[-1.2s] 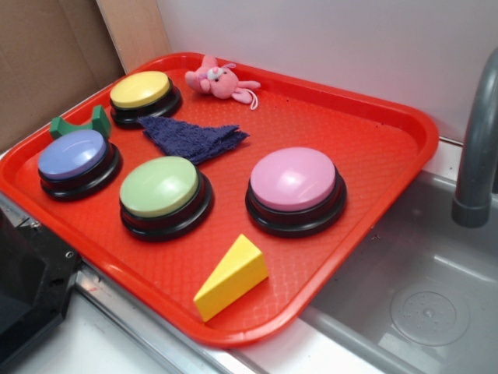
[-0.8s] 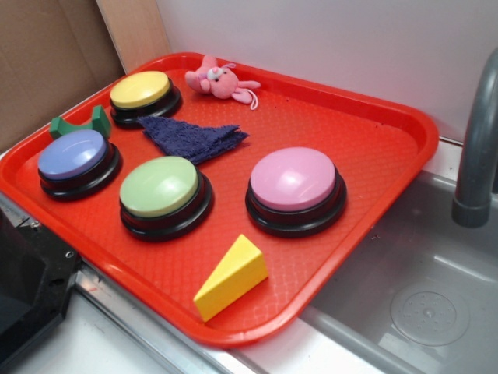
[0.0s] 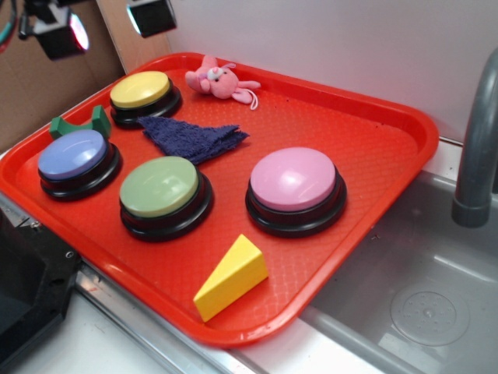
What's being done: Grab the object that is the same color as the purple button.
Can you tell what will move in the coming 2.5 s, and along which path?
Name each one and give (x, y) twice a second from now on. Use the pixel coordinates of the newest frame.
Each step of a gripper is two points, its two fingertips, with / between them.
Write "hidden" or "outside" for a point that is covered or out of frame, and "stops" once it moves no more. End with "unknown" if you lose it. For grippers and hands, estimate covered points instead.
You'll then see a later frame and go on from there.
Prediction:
dark purple cloth: (192, 139) (192, 139) (192, 139) (189, 122) (184, 96) (178, 69)
robot's right gripper: (89, 54)/(157, 33) (140, 117)/(193, 93) (151, 145)/(198, 124) (154, 154)/(189, 136) (160, 146)/(183, 137) (167, 77)/(192, 74)

